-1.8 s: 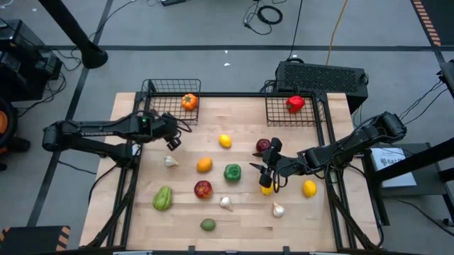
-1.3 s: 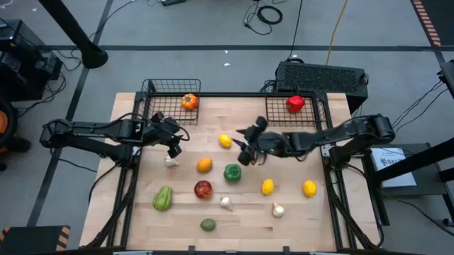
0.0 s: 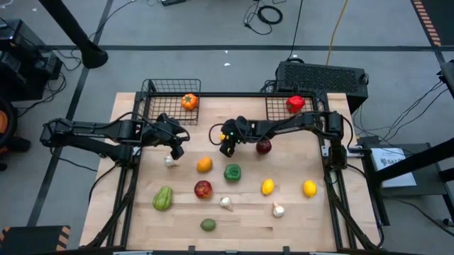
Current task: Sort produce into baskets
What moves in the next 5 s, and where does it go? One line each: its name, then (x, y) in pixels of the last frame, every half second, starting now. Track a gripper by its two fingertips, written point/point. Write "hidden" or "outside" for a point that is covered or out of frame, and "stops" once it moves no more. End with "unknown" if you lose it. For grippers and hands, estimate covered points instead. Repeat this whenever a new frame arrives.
yellow lemon: (225, 141) (225, 141) (225, 140) (212, 119) (200, 96) (189, 100) (190, 106) (191, 112) (192, 118) stops
robot's left gripper: (186, 131)/(189, 137) (186, 132)/(189, 138) (186, 132)/(189, 138) (186, 132)/(189, 138) (178, 127)/(181, 133) (178, 127)/(180, 134) (177, 128)/(180, 134) (177, 128)/(180, 134) (180, 136)/(182, 143) (200, 143)/(201, 151) (225, 154)/(225, 162)
robot's right gripper: (223, 141)/(227, 135) (223, 143)/(226, 138) (226, 147)/(231, 140) (219, 140)/(223, 133) (195, 100)/(200, 93) (185, 104)/(190, 97) (188, 105)/(193, 99) (187, 107)/(193, 99) (223, 129)/(226, 117) (250, 169)/(254, 159) (256, 179)/(258, 171)

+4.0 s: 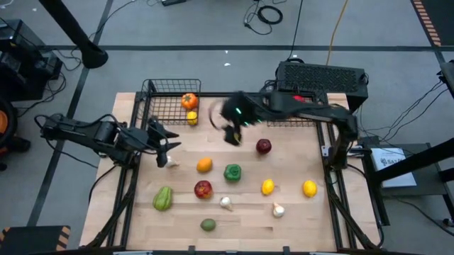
green bell pepper: (233, 173) (233, 173) (233, 173) (233, 173) (233, 173) (233, 174) (233, 175) (233, 175) (233, 174) (233, 172) (240, 165)
robot's left gripper: (180, 136)/(182, 143) (200, 143)/(201, 151) (225, 154)/(225, 162) (232, 168)/(231, 176) (235, 165)/(234, 172) (231, 165)/(230, 172) (230, 165)/(229, 172) (228, 165)/(227, 172) (228, 165)/(227, 172) (228, 165)/(227, 172) (224, 152)/(223, 159)
robot's right gripper: (223, 129)/(226, 117) (250, 169)/(254, 159) (256, 179)/(258, 171) (257, 177)/(259, 170) (255, 177)/(257, 169) (248, 178)/(249, 171) (238, 174)/(240, 166) (235, 174)/(237, 167) (236, 173)/(237, 169) (236, 171)/(236, 171) (242, 166)/(242, 165)

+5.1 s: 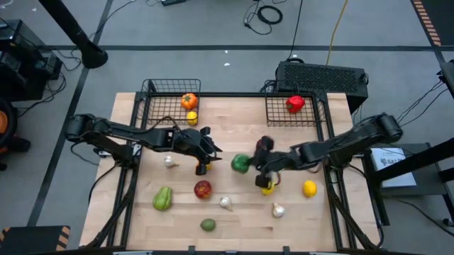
green bell pepper: (241, 164) (270, 115) (282, 94) (285, 88) (280, 95) (279, 100) stops
robot's left gripper: (222, 151)/(222, 158) (220, 156)/(219, 163) (220, 155)/(219, 162) (220, 154)/(219, 161) (218, 155)/(218, 162) (217, 156)/(217, 163) (217, 156)/(217, 163) (216, 156)/(216, 163) (213, 155)/(213, 162) (208, 165)/(208, 172) (202, 176)/(203, 183)
robot's right gripper: (246, 161)/(246, 160) (275, 116)/(275, 115) (296, 89)/(297, 88) (283, 87)/(284, 87) (278, 91)/(278, 91) (276, 95)/(278, 94) (274, 91)/(280, 90) (269, 115)/(275, 110) (262, 153)/(265, 147) stops

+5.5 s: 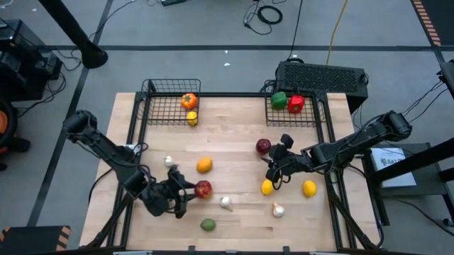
red apple: (203, 190) (203, 190) (203, 190) (203, 190) (203, 190) (203, 190) (202, 187) (202, 172) (201, 145) (182, 103) (175, 93)
robot's left gripper: (197, 187)/(200, 196) (197, 183)/(200, 194) (199, 180)/(203, 190) (199, 181)/(203, 188) (201, 182)/(204, 189) (201, 182)/(204, 188) (202, 184)/(203, 185) (205, 178)/(205, 179) (200, 142)/(200, 142) (182, 99)/(182, 100) (173, 85)/(174, 85)

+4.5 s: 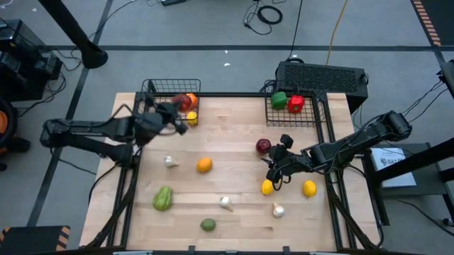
red apple: (182, 103) (175, 93) (174, 94) (174, 99) (171, 101) (168, 103) stops
robot's left gripper: (182, 99)/(182, 100) (173, 85)/(174, 85) (173, 89)/(174, 89) (174, 90)/(175, 91) (171, 87)/(175, 90) (182, 95)/(185, 99) (190, 126)/(192, 130) (197, 156)/(198, 160) (198, 157)/(203, 169) (199, 157)/(205, 170) (202, 157)/(207, 168)

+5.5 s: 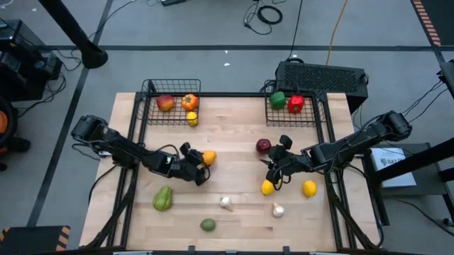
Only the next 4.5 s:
oval orange fruit: (208, 158) (199, 122) (178, 99) stops
robot's left gripper: (206, 154)/(211, 165) (194, 112)/(203, 122) (171, 97)/(181, 105) (169, 93)/(178, 99) (168, 91)/(179, 97) (173, 86)/(185, 94) (195, 104)/(204, 116) (204, 120)/(211, 133) (209, 127)/(213, 142) (210, 125)/(214, 141)
robot's right gripper: (261, 159)/(263, 153) (260, 159)/(263, 153) (261, 160)/(263, 153) (261, 159)/(263, 153) (261, 159)/(263, 153) (260, 159)/(263, 153) (260, 159)/(263, 153) (259, 159)/(262, 152) (264, 169)/(266, 162) (261, 175)/(265, 168)

